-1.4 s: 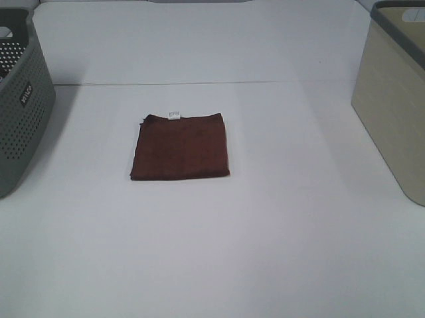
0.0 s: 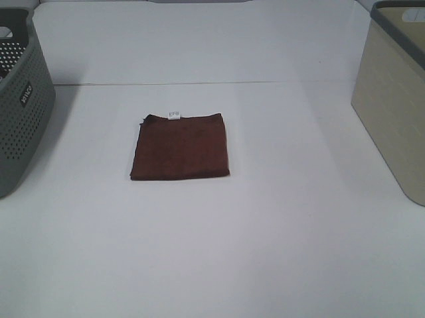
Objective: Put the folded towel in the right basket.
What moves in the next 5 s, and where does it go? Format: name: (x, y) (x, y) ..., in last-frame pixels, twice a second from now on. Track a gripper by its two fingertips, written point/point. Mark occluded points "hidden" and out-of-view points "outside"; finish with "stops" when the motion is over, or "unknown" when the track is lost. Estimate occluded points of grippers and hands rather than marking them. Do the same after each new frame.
black robot gripper: outside outside outside outside outside outside outside (303, 97)/(342, 114) (258, 109)/(293, 125) (210, 123)/(241, 138) (204, 139)/(230, 150)

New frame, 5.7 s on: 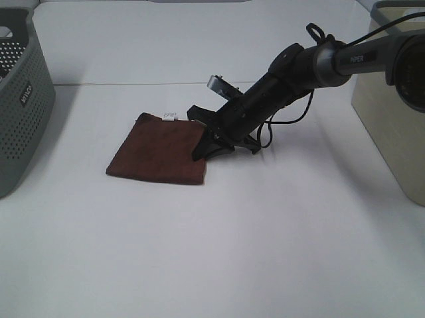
folded brown towel: (163, 150) (177, 143) (256, 91) (315, 73) (375, 54) (422, 40) hidden hidden hidden hidden hidden
black robot gripper: (194, 157)/(203, 158) (202, 131)/(209, 132) (267, 54)/(274, 56) outside outside outside outside outside outside outside outside

